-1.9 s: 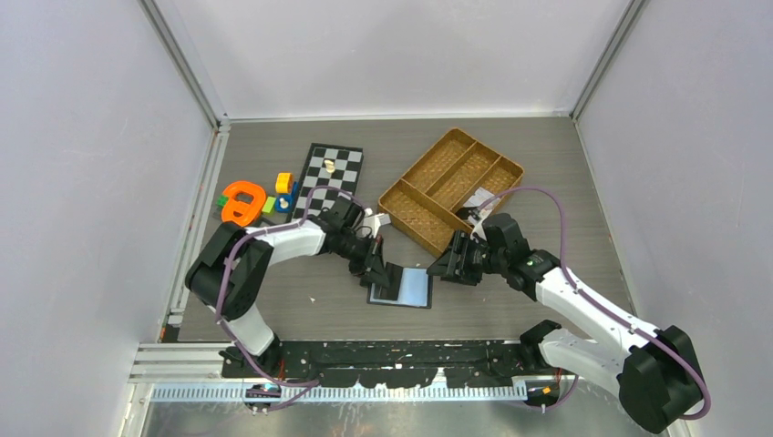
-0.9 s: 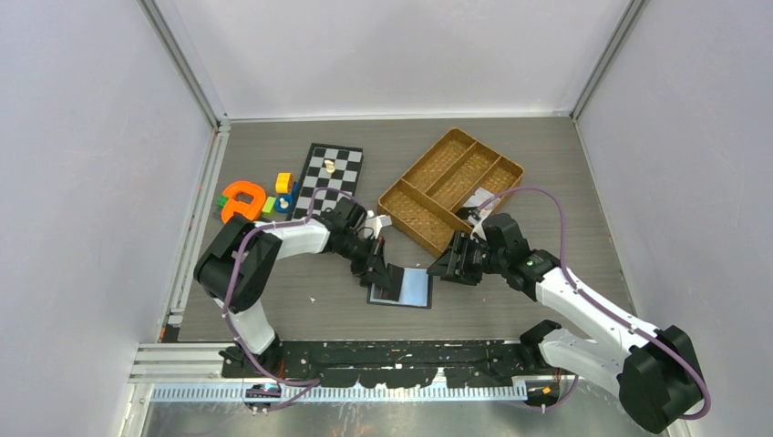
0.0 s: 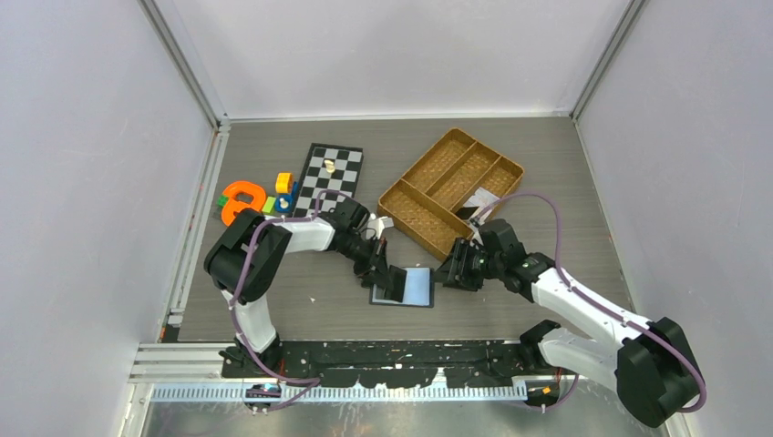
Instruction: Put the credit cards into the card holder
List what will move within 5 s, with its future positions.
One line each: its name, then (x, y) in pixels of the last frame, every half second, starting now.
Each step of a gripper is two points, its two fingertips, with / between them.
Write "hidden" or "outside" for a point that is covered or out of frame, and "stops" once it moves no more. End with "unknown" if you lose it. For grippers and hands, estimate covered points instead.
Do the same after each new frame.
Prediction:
black credit card: (395, 284) (395, 283) (396, 283) (396, 282) (397, 282) (398, 282) (399, 282) (400, 281) (402, 280) (407, 282) (411, 283)
robot's left gripper: (392, 287)/(392, 287) (393, 286)/(394, 286) (394, 286)/(394, 286) (393, 286)/(394, 286) (394, 287)/(394, 287) (395, 286)/(395, 286) (395, 286)/(395, 286) (397, 286)/(397, 286) (398, 284)/(399, 284) (406, 286)/(406, 286) (409, 287)/(409, 286)
robot's right gripper: (432, 279)/(443, 284) (431, 287)/(439, 290) (428, 287)/(435, 290) stops

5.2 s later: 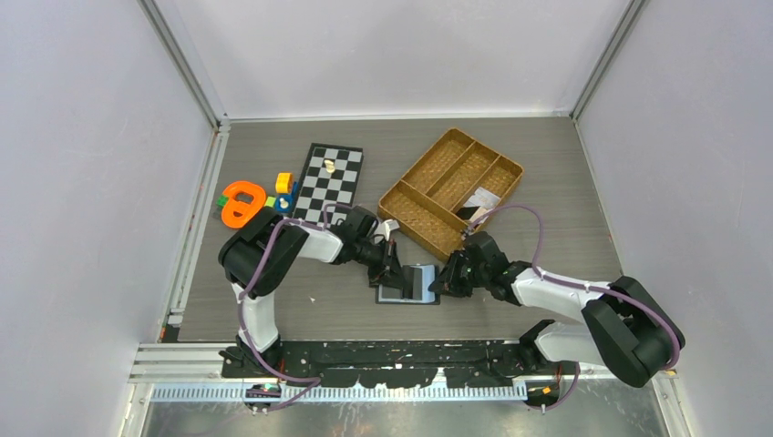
black card holder: (407, 285) (408, 285) (409, 285) (409, 285) (409, 285) (410, 284) (411, 281) (411, 281) (413, 281) (412, 280) (388, 270)
black credit card: (412, 284) (415, 284) (417, 285) (417, 285) (420, 285) (422, 285) (425, 282) (425, 282) (426, 283) (426, 283) (395, 275)
robot's left gripper: (409, 287)/(409, 287) (409, 286)/(414, 284) (398, 281)/(409, 279) (400, 282)/(410, 281) (408, 289)/(417, 288) (411, 287)/(419, 286) (414, 283)/(424, 283) (382, 260)/(405, 266) (373, 264)/(389, 268) (375, 267)/(377, 267) (364, 254)/(365, 254)
robot's right gripper: (430, 288)/(432, 289) (433, 289)/(433, 289) (434, 290)/(434, 290) (435, 289)/(438, 291) (438, 292)/(438, 292) (437, 292)/(437, 292) (437, 292)/(437, 292) (440, 282)/(451, 287) (444, 278)/(458, 284) stops

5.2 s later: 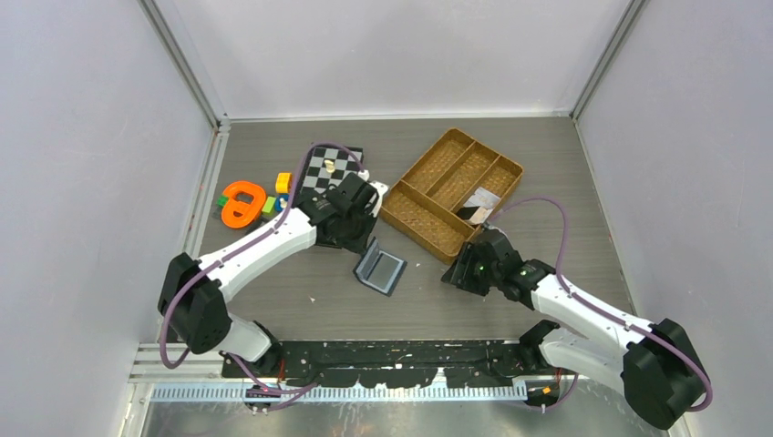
black card holder: (380, 267) (385, 275) (386, 278) (386, 277) (387, 276) (387, 276) (388, 275) (392, 274) (395, 273) (400, 269) (399, 266)
robot's left gripper: (363, 249)/(364, 250) (387, 268)/(388, 268) (398, 281)/(409, 284) (383, 247)/(406, 253) (362, 266)/(380, 268) (367, 273)/(376, 274) (372, 272)/(381, 273) (375, 272)/(386, 271) (379, 273)/(390, 271) (392, 269)/(393, 268) (387, 263)/(388, 263)
robot's right gripper: (443, 279)/(457, 285) (443, 283)/(456, 289) (442, 281)/(455, 287) (439, 278)/(455, 285) (419, 268)/(437, 276) (396, 264)/(415, 271) (394, 266)/(408, 271) (403, 270)/(408, 271) (407, 270)/(407, 270) (412, 268)/(412, 268) (417, 247)/(440, 250)

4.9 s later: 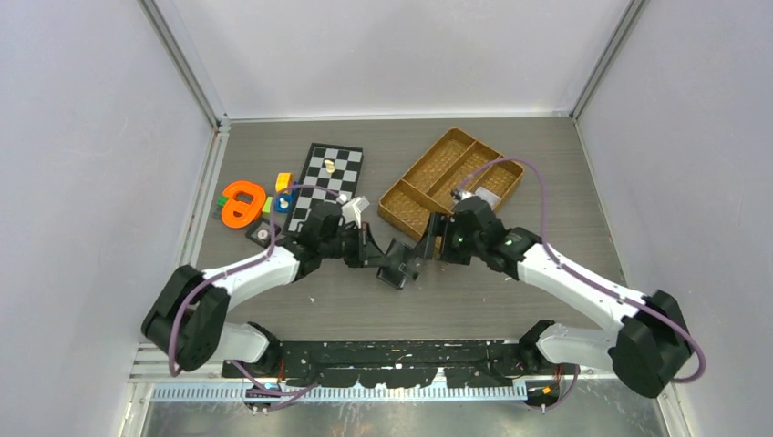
black card holder: (399, 264) (399, 272) (399, 281) (404, 273) hidden hidden (393, 287) (396, 289) (401, 290) stops
robot's left gripper: (388, 262)/(389, 262) (388, 267)/(389, 268) (387, 276)/(388, 276) (369, 255)/(384, 261) (329, 251)/(350, 246) (323, 263)/(345, 257) (336, 267)/(358, 263) (365, 280)/(386, 283) (384, 288)/(405, 292) (377, 290)/(397, 294) (381, 291)/(394, 293)
robot's right gripper: (415, 252)/(438, 256) (413, 249)/(428, 247) (402, 269)/(411, 264) (407, 266)/(409, 265) (405, 257)/(408, 254) (382, 286)/(391, 269) (389, 278)/(409, 265) (407, 285)/(424, 286) (420, 286)/(435, 290) stops

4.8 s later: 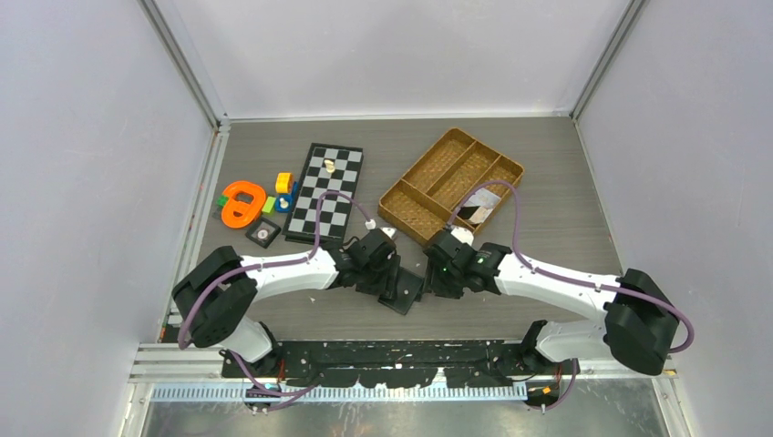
robot's left gripper: (379, 291)/(395, 294) (381, 291)/(393, 293) (383, 292)/(392, 293) (390, 297)/(400, 299) (384, 292)/(401, 294) (388, 285)/(403, 286) (392, 286)/(403, 286) stops
robot's right gripper: (423, 290)/(435, 293) (421, 293)/(431, 295) (426, 295)/(426, 295) (430, 289)/(430, 289) (426, 285)/(426, 285) (422, 287)/(422, 287) (417, 290)/(417, 290) (413, 290)/(413, 290) stops

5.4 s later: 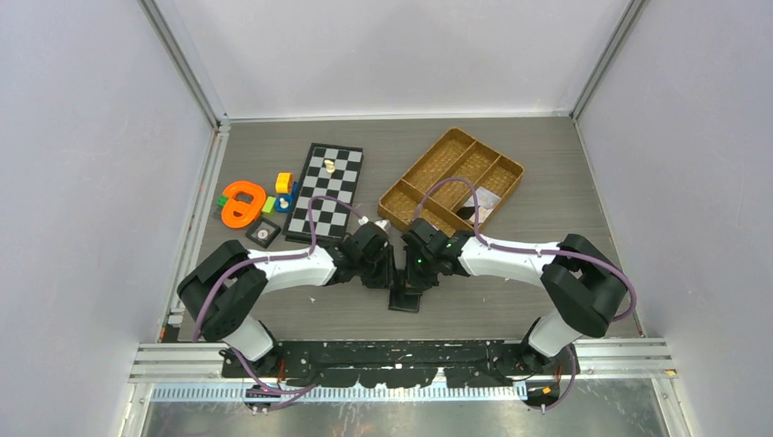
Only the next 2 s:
robot's left gripper: (394, 286)/(400, 286) (385, 283)/(400, 282) (334, 242)/(361, 235) (258, 201)/(292, 193) (234, 218)/(272, 211)
robot's right gripper: (405, 291)/(405, 291) (408, 288)/(410, 288) (433, 234)/(451, 236) (519, 194)/(538, 203) (540, 188)/(560, 197)

